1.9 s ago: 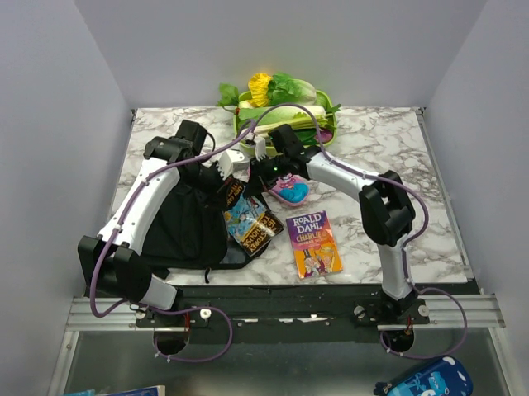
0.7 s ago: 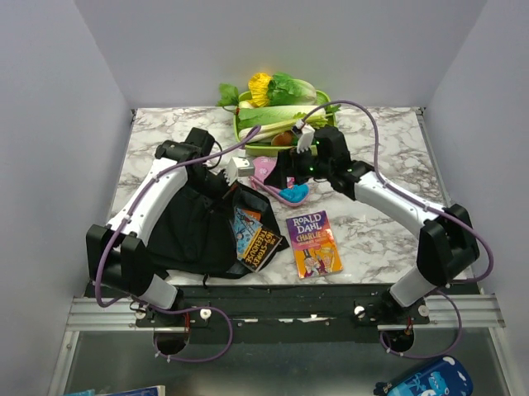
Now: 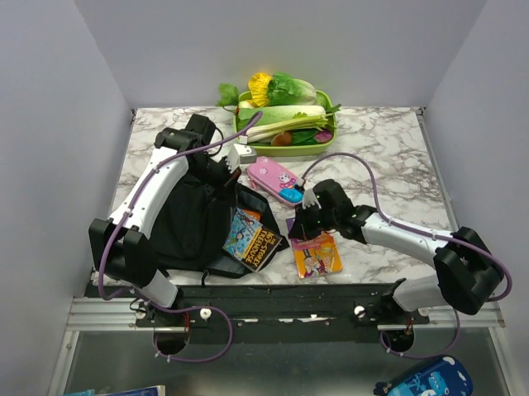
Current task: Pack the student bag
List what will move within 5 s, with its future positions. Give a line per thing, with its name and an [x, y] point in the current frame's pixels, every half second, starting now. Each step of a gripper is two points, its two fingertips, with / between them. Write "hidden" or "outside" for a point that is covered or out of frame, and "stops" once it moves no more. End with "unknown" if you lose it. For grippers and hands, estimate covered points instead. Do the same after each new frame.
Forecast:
Storey Treehouse book: [247, 236] [239, 235] [230, 230] stops
Roald Dahl book: [314, 244] [314, 244] [314, 244] [314, 244] [314, 244] [314, 244] [305, 243] [298, 242] stops
robot's right gripper: [289, 235]/[289, 235] [272, 235]/[272, 235] [254, 221]/[254, 221] [251, 217]/[253, 215] [256, 235]/[259, 233] [304, 212]/[327, 213] [315, 237]/[336, 239] [300, 231]/[314, 233] [297, 237]/[307, 239] [300, 237]/[308, 238] [305, 240]/[305, 240]

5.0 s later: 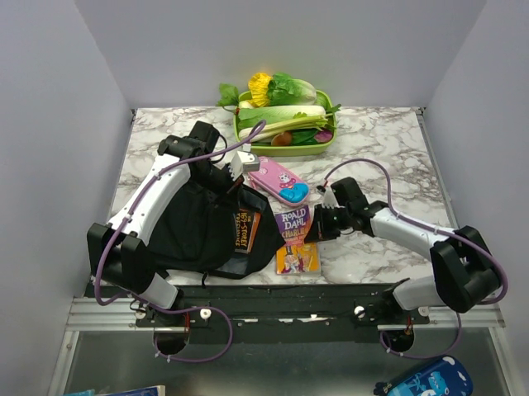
Roald Dahl book: [297, 241] [294, 205] [268, 223] [265, 225] [256, 226] [251, 228] [250, 229] [250, 229] [244, 232] [231, 238] [231, 238]
robot's right gripper: [305, 240]/[305, 240] [295, 202]/[295, 202] [265, 214]/[265, 214] [248, 214]/[248, 214] [244, 215]/[244, 215] [242, 221]/[242, 221] [250, 228]/[265, 221] [262, 228]/[275, 221] [258, 221]/[261, 220] [236, 218]/[243, 211] [253, 224]/[266, 210]

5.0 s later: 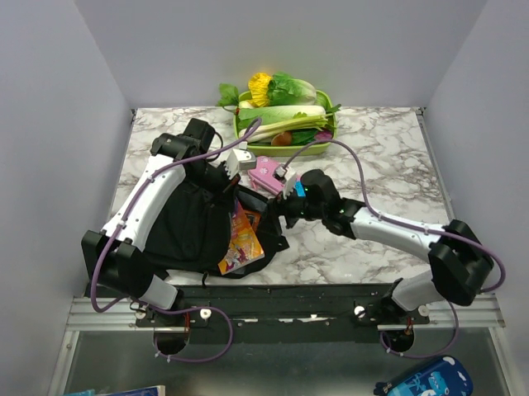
Roald Dahl book: [231, 238] [231, 238] [231, 238] [228, 237] [227, 230] [225, 223] [224, 215] [223, 211] [223, 213] [220, 215] [219, 216]
pink and blue pencil case: [279, 181] [279, 181] [279, 181] [279, 181] [279, 181] [279, 181] [279, 181] [279, 181] [272, 188] [262, 192] [261, 191]
robot's right gripper: [257, 227]/[269, 214] [275, 248]/[275, 248] [270, 260]/[270, 260] [260, 257]/[260, 257] [252, 218]/[252, 218] [260, 216]/[260, 216] [277, 192]/[298, 189] [287, 178]/[306, 178] [276, 195]/[291, 197] [272, 202]/[279, 205] [272, 199]/[278, 202]

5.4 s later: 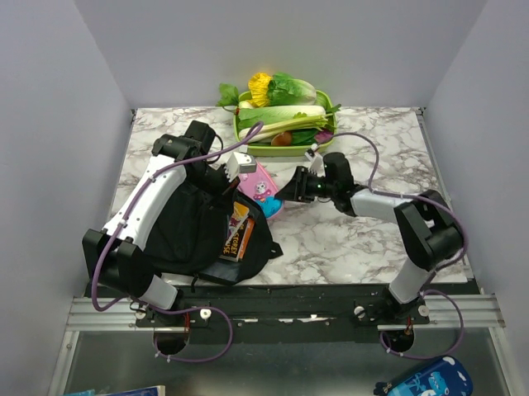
black backpack: [204, 233] [204, 233] [204, 233] [204, 233] [204, 233] [204, 233] [204, 234] [202, 236] [202, 236] [202, 236] [212, 222]
Storey Treehouse book: [222, 232] [222, 232] [222, 232] [222, 232] [222, 232] [222, 232] [220, 233] [219, 235] [218, 235] [218, 235] [233, 224]
Roald Dahl book: [219, 216] [219, 216] [219, 216] [219, 216] [219, 216] [219, 216] [219, 217] [218, 220] [218, 220] [218, 220] [228, 209]
pink and blue pencil case: [261, 191] [270, 197] [278, 201] [278, 201] [278, 201] [278, 201] [277, 207] [274, 213] [274, 215] [277, 214] [281, 209]
robot's left gripper: [233, 212]/[233, 212] [234, 212]/[234, 212] [234, 211]/[234, 211] [234, 211]/[234, 211] [234, 210]/[234, 210] [234, 210]/[234, 210] [234, 210]/[234, 210] [232, 211]/[232, 211] [233, 211]/[233, 211] [233, 211]/[233, 211] [239, 184]/[239, 184]
robot's right gripper: [275, 196]/[281, 198] [297, 204]/[297, 204] [284, 194]/[303, 190] [280, 188]/[303, 185] [284, 174]/[304, 174] [275, 185]/[294, 185] [265, 196]/[280, 196] [269, 198]/[280, 199] [269, 203]/[277, 204] [271, 213]/[276, 213] [282, 182]/[286, 181]

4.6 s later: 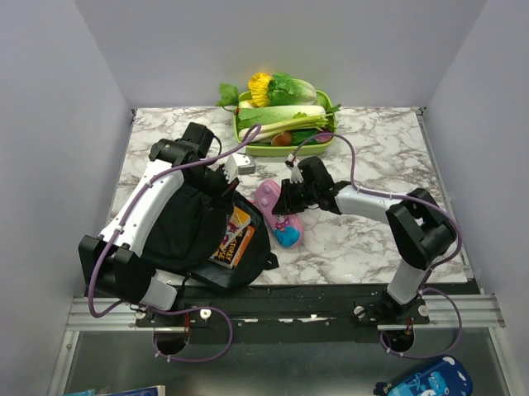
black backpack: [202, 236] [215, 218] [226, 209] [229, 208] [228, 209] [222, 212] stops
Storey Treehouse book: [218, 235] [236, 221] hidden [252, 210] [250, 210] hidden hidden hidden [245, 214] stops
Roald Dahl book: [218, 220] [231, 206] hidden hidden hidden hidden hidden hidden [237, 199] stops
pink and blue pencil case: [279, 214] [282, 207] [274, 209] [260, 213] [254, 217] [252, 224] [254, 228] [257, 231] [260, 234] [260, 235] [257, 241]
robot's left gripper: [233, 211]/[233, 211] [241, 173]/[241, 173] [251, 172]/[251, 172] [251, 175]/[251, 175] [250, 181]/[250, 181] [243, 181]/[243, 181] [232, 166]/[232, 166] [240, 169]/[240, 169] [240, 175]/[240, 175] stops
robot's right gripper: [275, 210]/[278, 210] [280, 185]/[284, 184] [267, 215]/[270, 213] [247, 212]/[250, 210] [243, 217]/[245, 214] [241, 222]/[242, 219] [257, 226]/[259, 223] [247, 234]/[249, 228] [247, 219]/[261, 199] [271, 204]/[271, 204] [244, 208]/[244, 208]

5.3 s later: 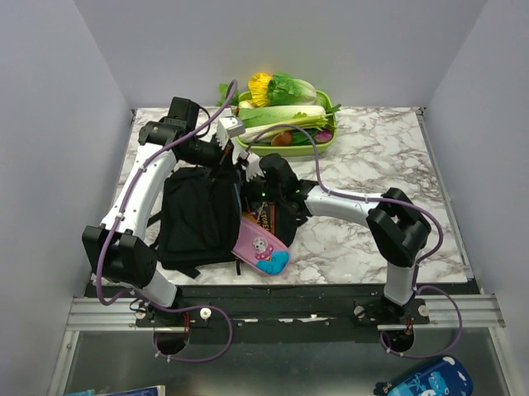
pink and blue pencil case: [255, 244] [255, 244] [255, 244] [255, 244] [246, 236] [236, 229] [236, 231] [239, 227] stops
robot's left gripper: [240, 179]/[240, 179] [239, 180]/[239, 180] [240, 180]/[240, 180] [240, 180]/[240, 180] [239, 180]/[239, 180] [240, 180]/[240, 180] [241, 179]/[241, 179] [248, 166]/[248, 166] [250, 169]/[250, 170] [245, 186]/[252, 204] [246, 203]/[252, 222]
robot's right gripper: [229, 208]/[229, 208] [296, 200]/[296, 200] [304, 260]/[304, 260] [290, 270]/[290, 270] [265, 226]/[265, 226] [251, 214]/[251, 214] [283, 212]/[283, 212] [273, 254]/[278, 244] [268, 255]/[274, 241] [285, 214]/[298, 205] [283, 201]/[292, 198]

